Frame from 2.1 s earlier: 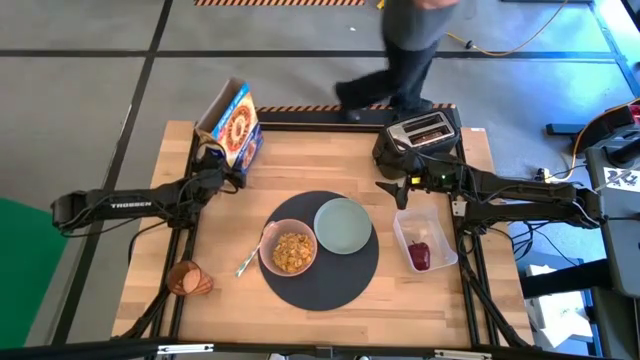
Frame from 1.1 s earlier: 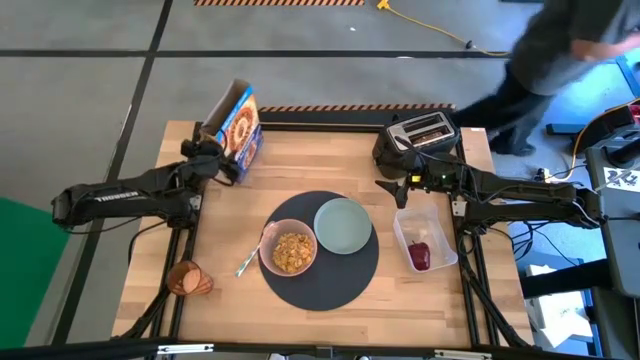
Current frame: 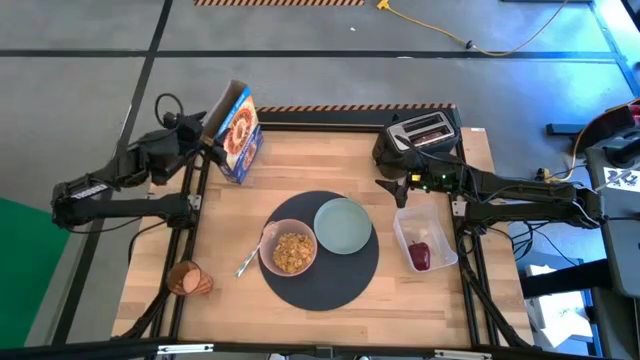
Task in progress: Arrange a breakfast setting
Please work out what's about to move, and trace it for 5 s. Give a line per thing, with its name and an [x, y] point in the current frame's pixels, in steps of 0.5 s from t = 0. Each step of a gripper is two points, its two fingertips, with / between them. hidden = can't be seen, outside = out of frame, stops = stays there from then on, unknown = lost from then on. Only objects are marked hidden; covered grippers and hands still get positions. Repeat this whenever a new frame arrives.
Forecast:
robot's left gripper: [208, 112]/[230, 128] [248, 123]/[262, 148] [284, 160]/[291, 186] [286, 155]/[297, 180] [290, 158]/[301, 182] [292, 158]/[303, 181] [289, 150]/[300, 173] [283, 110]/[300, 129] [283, 111]/[299, 130] [280, 107]/[297, 126] [280, 107]/[296, 125]
robot's right gripper: [375, 180]/[383, 164] [375, 177]/[381, 160] [370, 192]/[377, 176] [389, 145]/[406, 130] [419, 140]/[426, 128] [425, 143]/[427, 131] [426, 148]/[425, 135] stops

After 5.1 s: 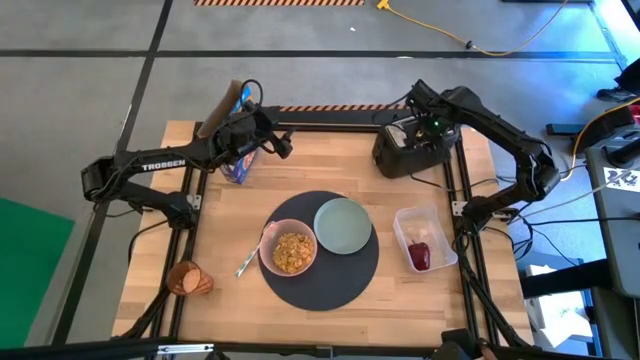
slice of brown bread: hidden hidden hidden hidden hidden hidden hidden hidden [421, 135] [415, 119] [375, 118]
robot's left gripper: [280, 107]/[296, 125] [280, 107]/[296, 125] [278, 104]/[294, 122] [277, 104]/[294, 122] [279, 106]/[296, 123] [280, 105]/[297, 122] [280, 105]/[297, 122] [280, 105]/[297, 122] [282, 106]/[299, 124] [314, 116]/[323, 137] [351, 109]/[355, 132]
robot's right gripper: [429, 146]/[427, 134] [430, 145]/[427, 133] [426, 141]/[424, 129] [426, 140]/[425, 131] [426, 140]/[426, 133] [426, 141]/[425, 135] [426, 141]/[425, 135] [426, 140]/[425, 137] [430, 128]/[430, 125] [424, 115]/[424, 113] [387, 114]/[387, 111]

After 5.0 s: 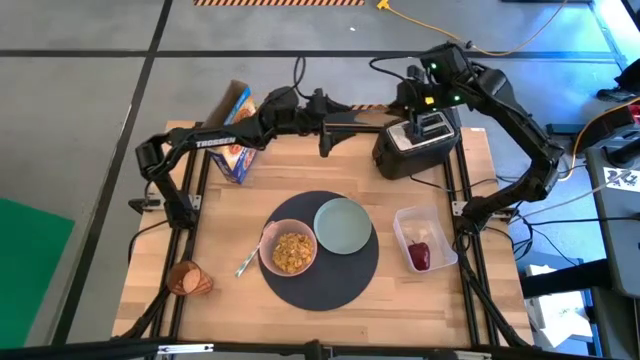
slice of brown bread: [375, 118] [362, 120] [359, 122] [355, 130] [345, 161] [334, 193] [332, 205] [334, 205] [337, 205] [335, 213] [332, 216]
robot's left gripper: [351, 109]/[355, 132] [356, 115]/[360, 137] [352, 112]/[354, 122] [349, 129]/[349, 131] [330, 175]/[330, 176] [321, 198]/[321, 199] [318, 215]/[318, 216] [322, 220]/[322, 221] [329, 204]/[329, 205] [328, 213]/[329, 214] [324, 214]/[327, 218]
robot's right gripper: [387, 114]/[387, 111] [372, 119]/[372, 116] [371, 118]/[371, 115] [370, 125]/[370, 115] [374, 124]/[380, 114] [362, 127]/[366, 117] [356, 128]/[360, 118] [377, 149]/[386, 142] [400, 162]/[409, 154] [388, 177]/[394, 168] [385, 178]/[391, 171]

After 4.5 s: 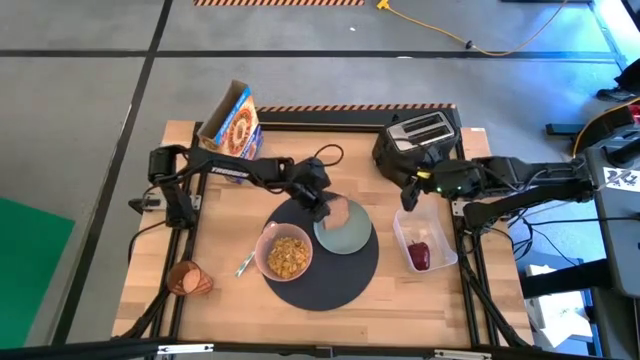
red apple: [419, 256] [419, 256] [419, 256] [419, 256] [419, 256] [422, 257] [423, 257] [421, 257] [428, 256] [434, 257] [439, 259]
robot's left gripper: [328, 213]/[329, 214] [324, 214]/[327, 218] [318, 206]/[323, 214] [315, 207]/[320, 215] [330, 186]/[334, 195] [332, 188]/[335, 198] [332, 189]/[336, 201] [331, 187]/[336, 201] [332, 186]/[337, 200] [331, 177]/[338, 191] [331, 173]/[337, 187]
robot's right gripper: [388, 177]/[394, 168] [385, 178]/[391, 171] [399, 199]/[411, 190] [403, 204]/[413, 197] [416, 235]/[425, 226] [415, 252]/[431, 245] [412, 253]/[430, 249] [410, 255]/[427, 249] [410, 253]/[426, 245] [414, 254]/[429, 246] [418, 258]/[435, 244]

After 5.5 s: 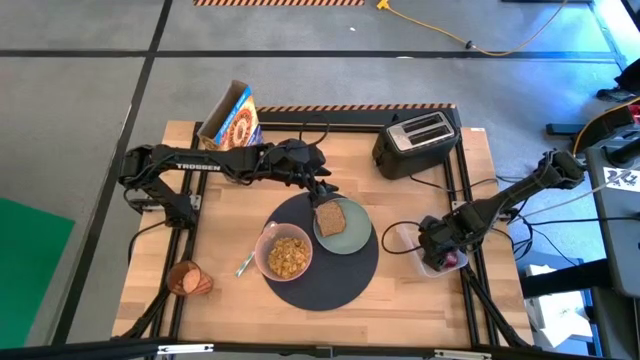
red apple: [446, 258] [447, 257] [438, 260] [429, 263] [425, 264] [424, 265] [424, 264] [422, 254] [420, 226] [414, 202] [396, 187]
robot's left gripper: [331, 174]/[337, 188] [331, 174]/[337, 187] [328, 173]/[336, 187] [329, 174]/[336, 188] [328, 178]/[336, 192] [328, 175]/[335, 188] [326, 169]/[334, 182] [326, 169]/[334, 182] [336, 167]/[343, 180] [355, 172]/[356, 191] [358, 173]/[358, 192]
robot's right gripper: [431, 263]/[443, 245] [437, 267]/[446, 248] [424, 269]/[435, 252] [416, 258]/[428, 242] [416, 264]/[436, 254] [412, 268]/[434, 264] [409, 262]/[430, 261] [407, 254]/[423, 251] [411, 225]/[426, 216] [405, 206]/[418, 189] [383, 195]/[393, 174]

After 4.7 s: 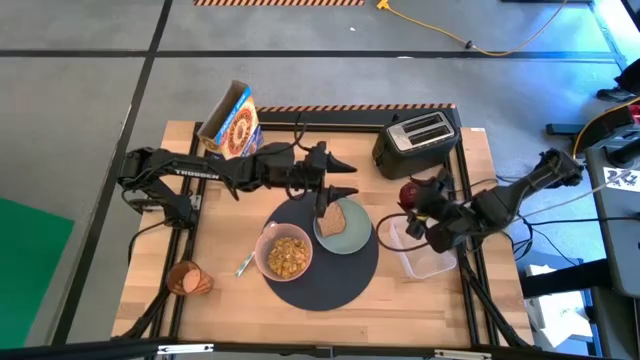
red apple: [411, 195] [390, 185] [381, 181] [380, 183] [379, 184] [374, 190] [362, 202] [350, 215] [356, 227] [356, 222] [356, 219]
robot's left gripper: [356, 171]/[357, 190] [358, 163]/[360, 181] [375, 171]/[375, 188] [380, 171]/[381, 186] [381, 184]/[380, 189] [381, 184]/[381, 184] [369, 191]/[369, 191] [355, 209]/[355, 209] [362, 225]/[362, 225] [361, 210]/[361, 217] [339, 188]/[342, 199]
robot's right gripper: [398, 203]/[410, 183] [376, 191]/[384, 169] [368, 187]/[378, 166] [367, 190]/[376, 168] [367, 191]/[375, 169] [365, 193]/[375, 169] [370, 218]/[381, 194] [376, 220]/[388, 196] [376, 220]/[388, 197] [376, 218]/[389, 194] [375, 206]/[390, 186]

